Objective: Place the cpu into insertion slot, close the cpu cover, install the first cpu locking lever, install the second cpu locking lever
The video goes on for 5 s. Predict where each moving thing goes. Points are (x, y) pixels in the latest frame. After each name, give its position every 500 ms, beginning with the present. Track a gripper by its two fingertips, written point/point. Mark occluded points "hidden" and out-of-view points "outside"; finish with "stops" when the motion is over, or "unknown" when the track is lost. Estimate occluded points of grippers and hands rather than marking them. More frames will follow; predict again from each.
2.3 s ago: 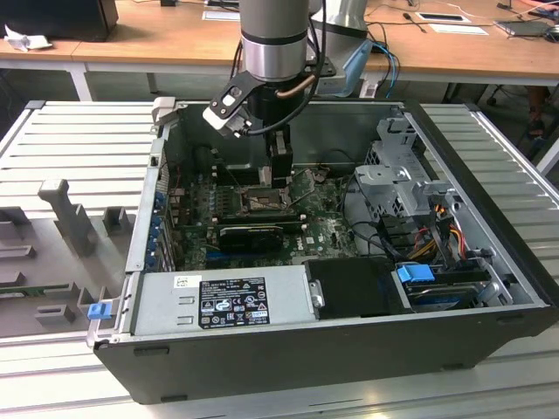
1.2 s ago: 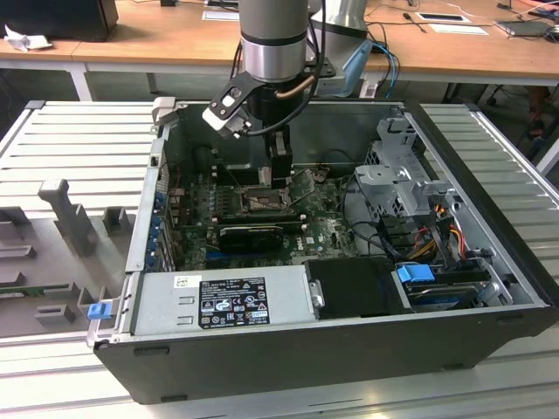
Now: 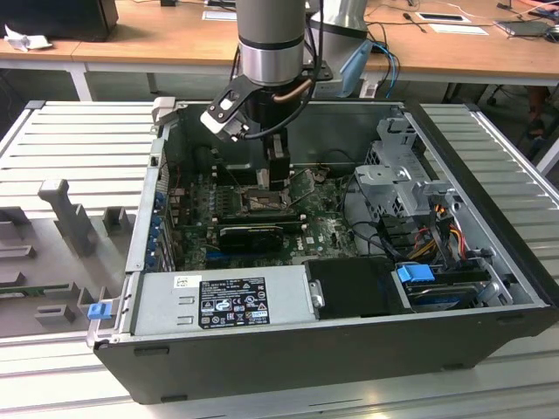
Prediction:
silver CPU chip: (272, 180) (271, 183) (271, 185) (270, 187) (270, 189) (269, 191) (268, 192) (267, 193) (266, 195) stops
gripper: (276, 190)/(273, 172) (276, 193)/(273, 175) (275, 196)/(273, 178) (275, 201)/(272, 182) (274, 202)/(271, 183) (273, 201)/(270, 183) (270, 202)/(267, 184) (268, 204)/(265, 186) (267, 204)/(265, 186) stops

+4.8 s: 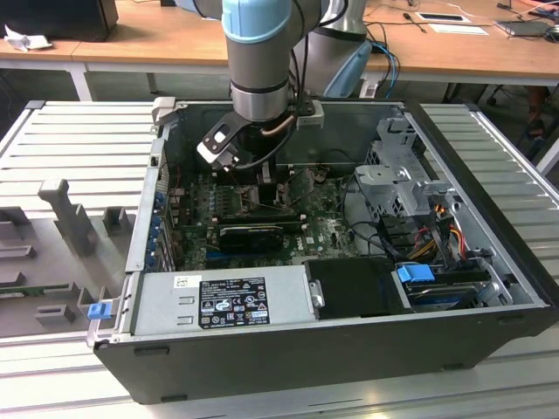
gripper: (267, 207)/(265, 190) (266, 209)/(264, 191) (266, 209)/(264, 192) (266, 210)/(264, 190) (266, 210)/(264, 189) (266, 207)/(264, 186) (266, 202)/(265, 187) (266, 196)/(265, 191) (266, 192)/(266, 192) stops

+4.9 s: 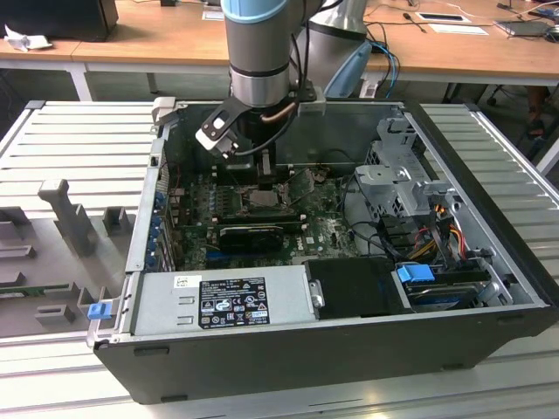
gripper: (266, 190)/(266, 190) (266, 189)/(266, 189) (275, 189)/(275, 189) (278, 189)/(278, 189) (278, 186)/(278, 185) (279, 184)/(279, 184) (279, 180)/(279, 180) (282, 179)/(282, 179) (283, 177)/(283, 176) (284, 175)/(284, 175) (287, 174)/(287, 174)

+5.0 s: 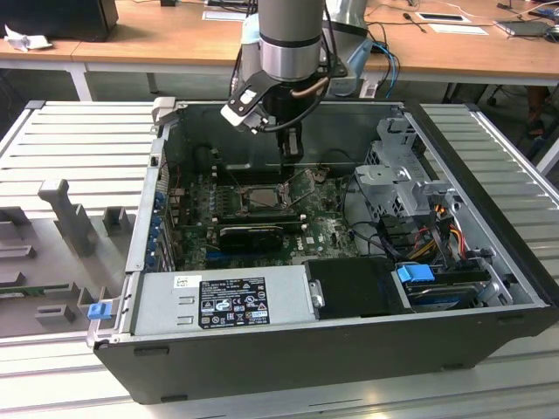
gripper: (287, 174)/(287, 174) (289, 171)/(289, 170) (297, 170)/(297, 170) (303, 173)/(303, 173) (310, 175)/(310, 175) (313, 176)/(313, 176) (314, 176)/(314, 176) (319, 177)/(319, 176) (324, 178)/(324, 178) (325, 182)/(325, 182) (320, 183)/(319, 182)

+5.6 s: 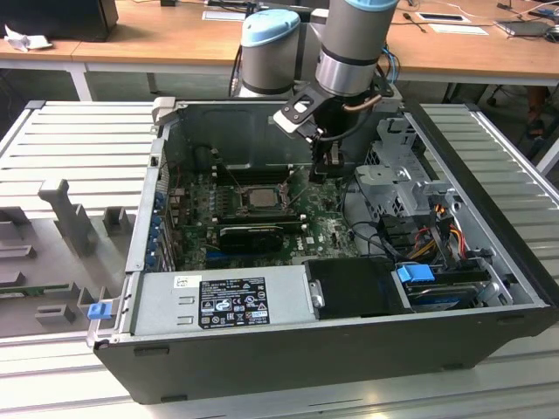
metal CPU socket cover: (296, 185) (294, 184) (292, 184) (290, 183) (287, 183) (284, 183) (268, 194) (265, 197) stops
gripper: (316, 182)/(316, 182) (313, 182)/(313, 182) (312, 182)/(312, 182) (308, 182)/(308, 182) (304, 182)/(304, 182) (296, 183)/(296, 182) (286, 184)/(286, 184) (281, 189)/(281, 189) (279, 190)/(279, 189) stops

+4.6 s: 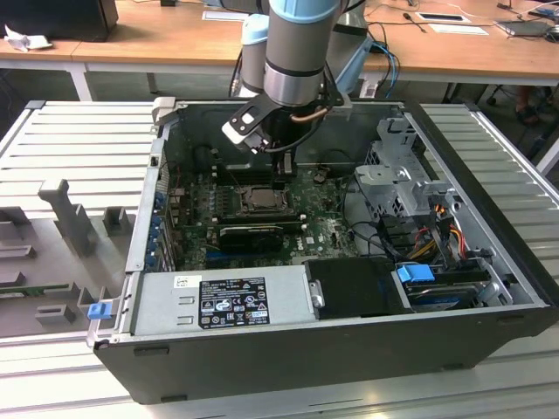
gripper: (277, 190)/(277, 189) (276, 190)/(276, 189) (274, 190)/(274, 189) (274, 188)/(274, 188) (275, 188)/(274, 187) (275, 185)/(275, 185) (275, 180)/(275, 180) (276, 178)/(276, 178) stops

